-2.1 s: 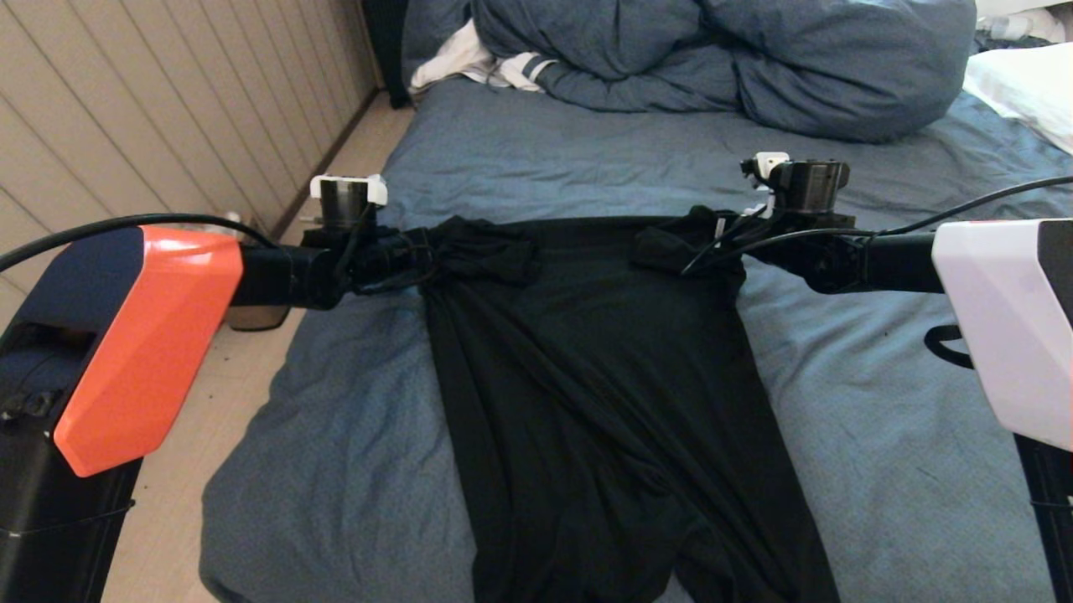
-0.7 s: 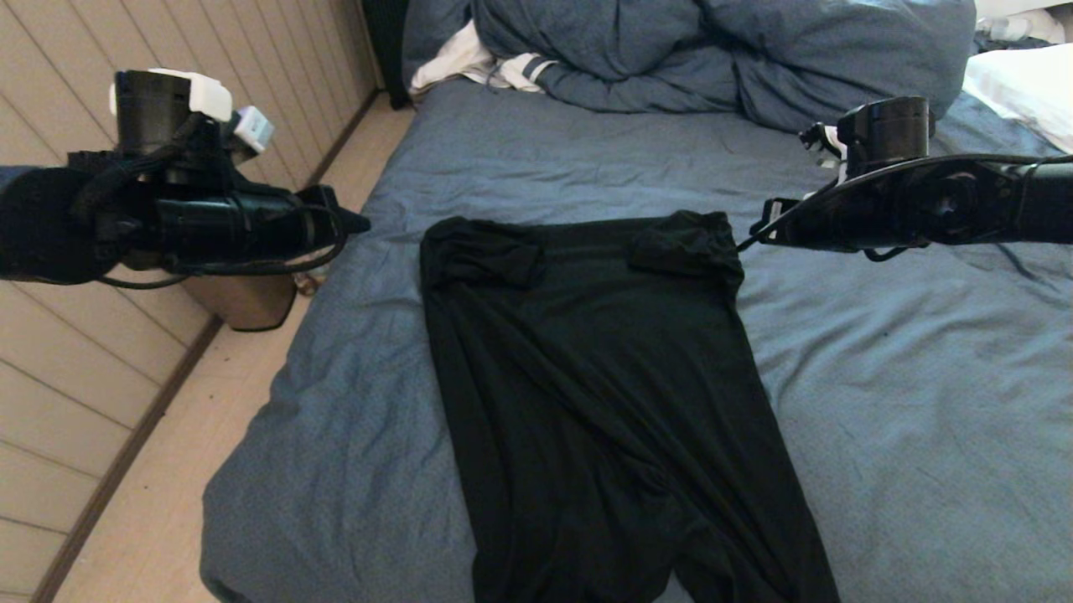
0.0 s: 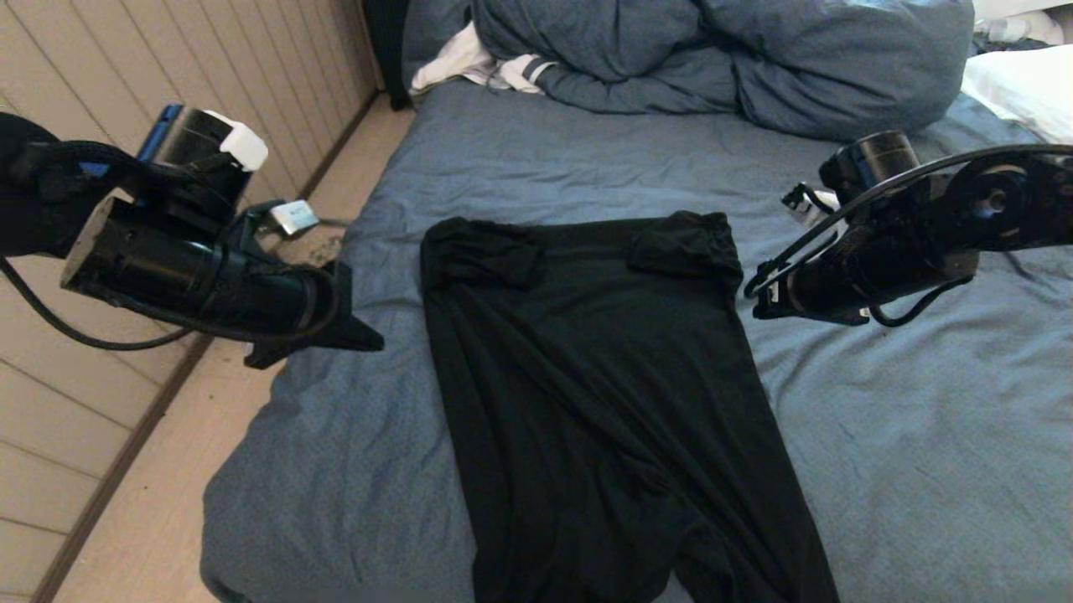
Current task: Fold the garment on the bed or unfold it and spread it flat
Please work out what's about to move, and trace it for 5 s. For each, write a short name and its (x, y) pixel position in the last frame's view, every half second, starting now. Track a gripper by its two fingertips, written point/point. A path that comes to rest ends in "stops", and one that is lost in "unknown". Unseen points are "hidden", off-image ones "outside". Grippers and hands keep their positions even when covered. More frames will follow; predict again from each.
black T-shirt: (614, 415) (614, 415) (614, 415) (614, 415) (614, 415) (611, 418) (604, 423) (599, 426) (593, 428) stops
robot's left gripper: (377, 349)/(379, 349) (446, 411)/(447, 411) (451, 492)/(504, 496) (446, 508)/(521, 520) (445, 495)/(516, 504) (459, 518)/(460, 518) (414, 576)/(416, 576) (382, 585)/(384, 586) (347, 592)/(349, 593) (339, 590)/(341, 592) (347, 555)/(349, 556)
robot's right gripper: (753, 313)/(755, 313) (734, 317)/(736, 317) (733, 316)/(736, 316) (733, 314)/(736, 314) (732, 315)/(734, 315) (730, 318)/(732, 318) stops

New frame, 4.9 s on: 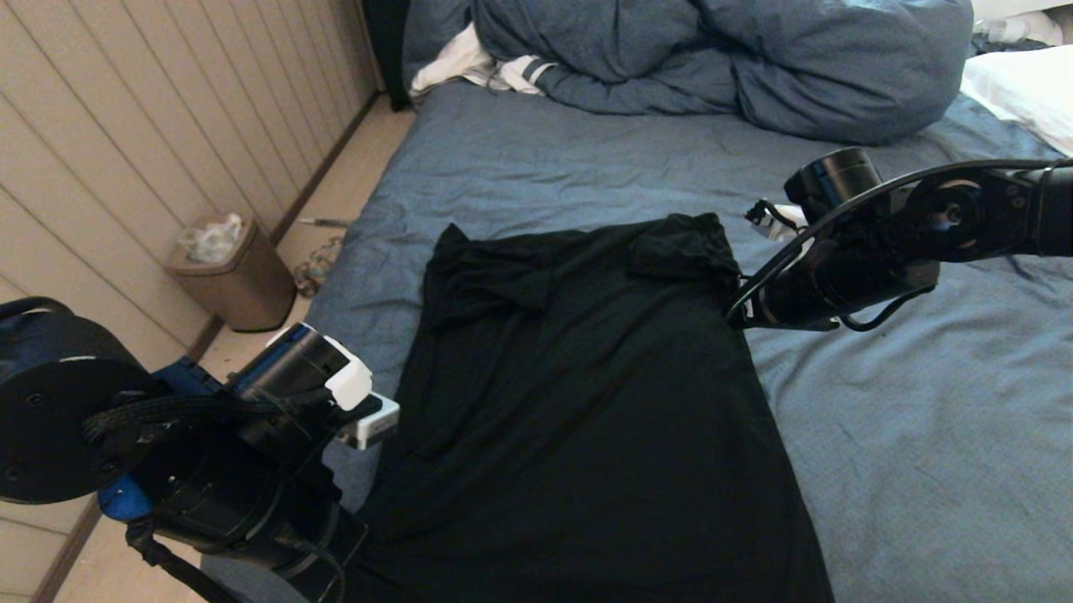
robot's left gripper: (350, 552)/(352, 553) (335, 570)/(349, 582) (317, 524)/(373, 568) (358, 394)/(396, 404) (464, 299)/(465, 299) (508, 293)/(542, 297) (503, 295)/(560, 303) (521, 293)/(525, 293) (492, 253)/(493, 254) (352, 199)/(354, 199) (282, 227)/(283, 227)

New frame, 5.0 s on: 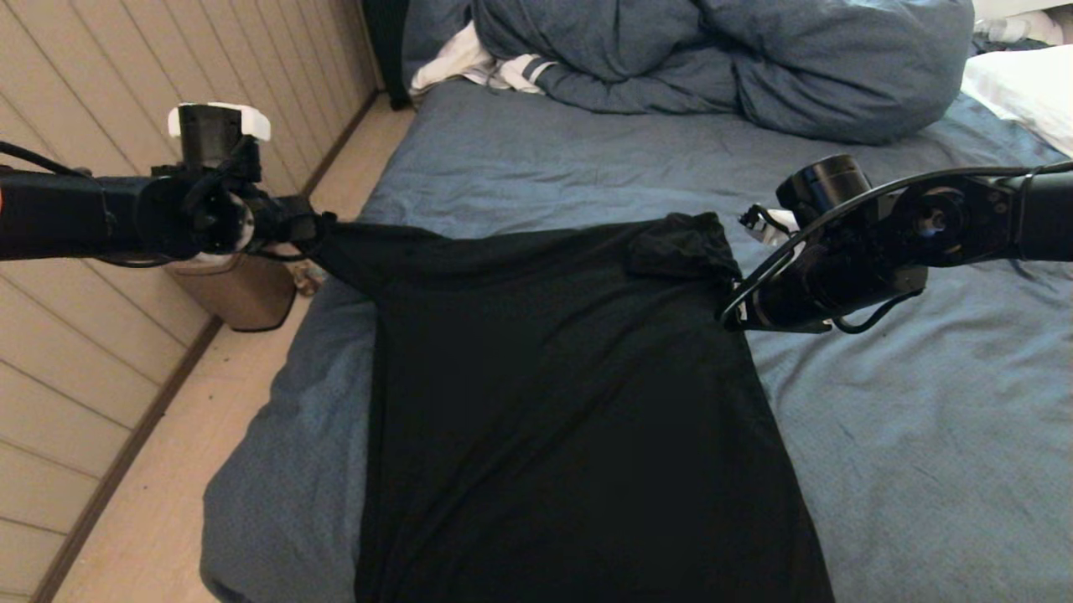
robot's left gripper: (282, 227)/(283, 227) (284, 248)/(285, 248) (266, 261)/(300, 255) (274, 267)/(325, 240) (294, 280)/(337, 214) (334, 288)/(394, 238) (364, 319)/(425, 279) (374, 334)/(436, 296) (379, 340)/(441, 303) (383, 345)/(444, 308) (389, 352)/(450, 317)
robot's right gripper: (724, 326)/(727, 326) (724, 327)/(726, 327) (725, 325)/(727, 325) (714, 294)/(716, 294) (721, 263)/(722, 264) (710, 239)/(712, 240) (673, 237)/(675, 237) (634, 258)/(669, 256) (634, 260)/(669, 259) (681, 234)/(683, 234) (769, 199)/(771, 199)

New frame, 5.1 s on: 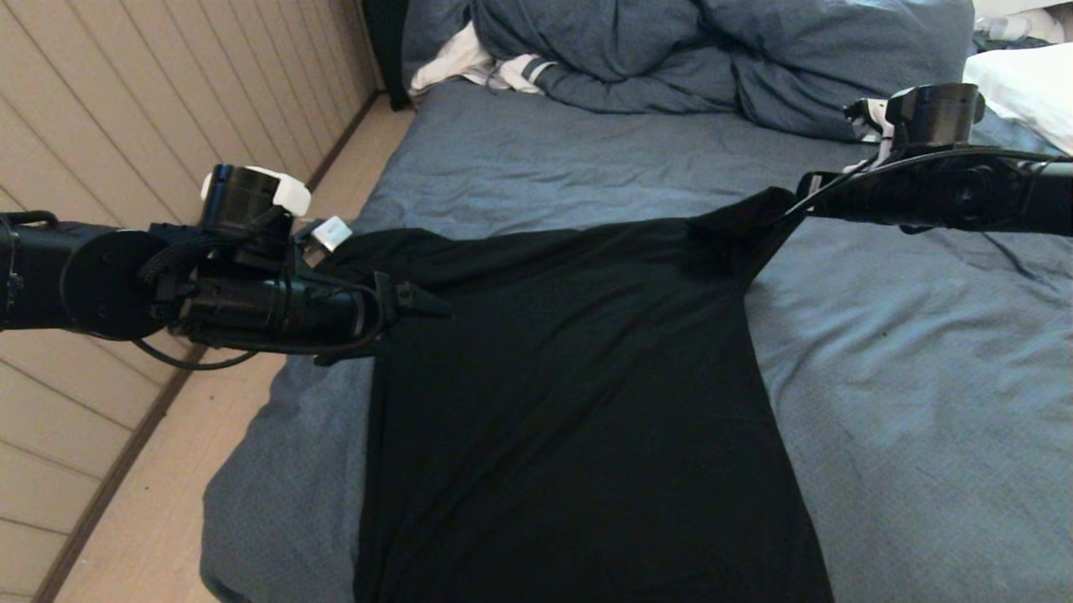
robot's right gripper: (796, 196)/(798, 197) (864, 218)/(866, 218) (859, 261)/(862, 262) (848, 239)/(893, 247) (778, 229)/(836, 237) (749, 250)/(799, 255) (780, 235)/(782, 235) (804, 210)/(806, 210) (819, 215)/(821, 215) (800, 217)/(838, 220) (808, 205)/(856, 210)

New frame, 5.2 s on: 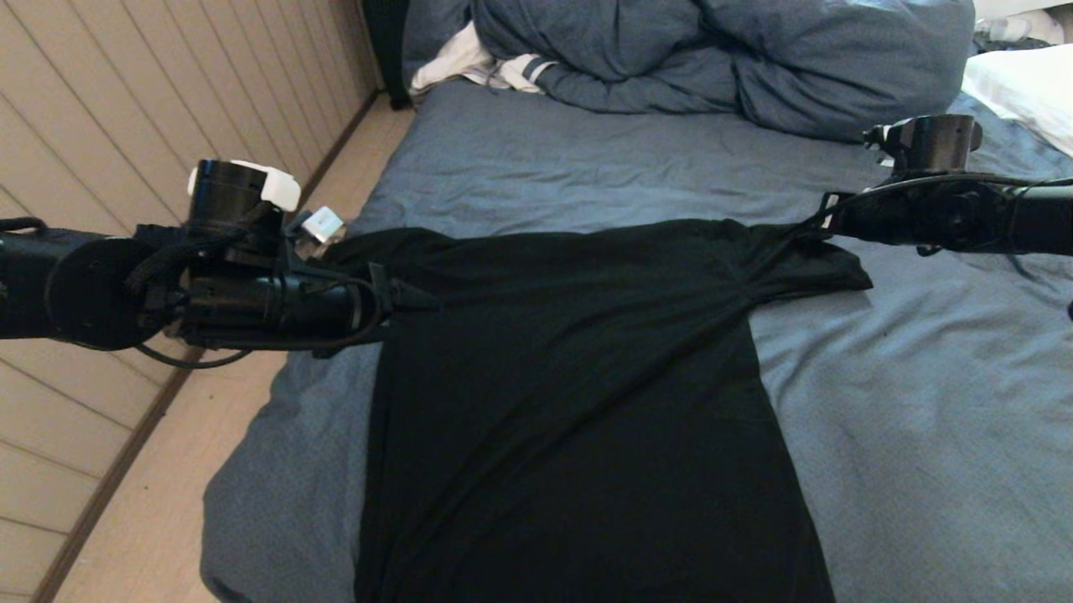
robot's left gripper: (395, 338)/(440, 310) (371, 386)/(372, 386) (317, 507)/(318, 507) (310, 552)/(312, 552) (341, 533)/(361, 527) (342, 526)/(394, 510) (366, 529)/(430, 511) (391, 529)/(433, 520) (410, 522)/(412, 522) stops
robot's right gripper: (817, 216)/(850, 220) (826, 307)/(828, 308) (832, 370)/(835, 371) (831, 381)/(834, 382) (848, 351)/(851, 352) (845, 347)/(848, 348) (830, 342)/(832, 343) (827, 356)/(829, 356) (816, 416)/(818, 417) (765, 466)/(808, 469) (743, 479)/(805, 482)

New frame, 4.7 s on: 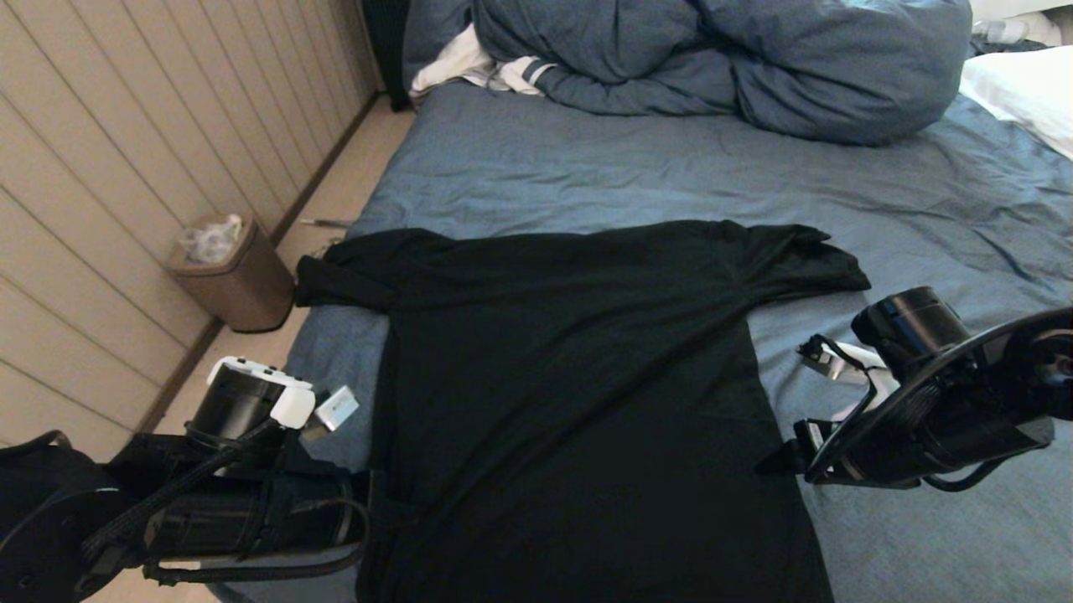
robot's left gripper: (412, 520)/(413, 519) (412, 522)/(413, 522) (407, 542)/(408, 541) (390, 595)/(391, 595) outside outside outside outside outside outside outside
robot's right gripper: (755, 473)/(811, 476) (746, 480)/(787, 482) (777, 496)/(779, 496) (806, 521)/(808, 521) (828, 537)/(831, 537) (833, 545)/(835, 545) (842, 561)/(844, 561) (832, 562)/(834, 562) (835, 564)/(837, 563) (820, 563)/(848, 557) (793, 524)/(850, 514)

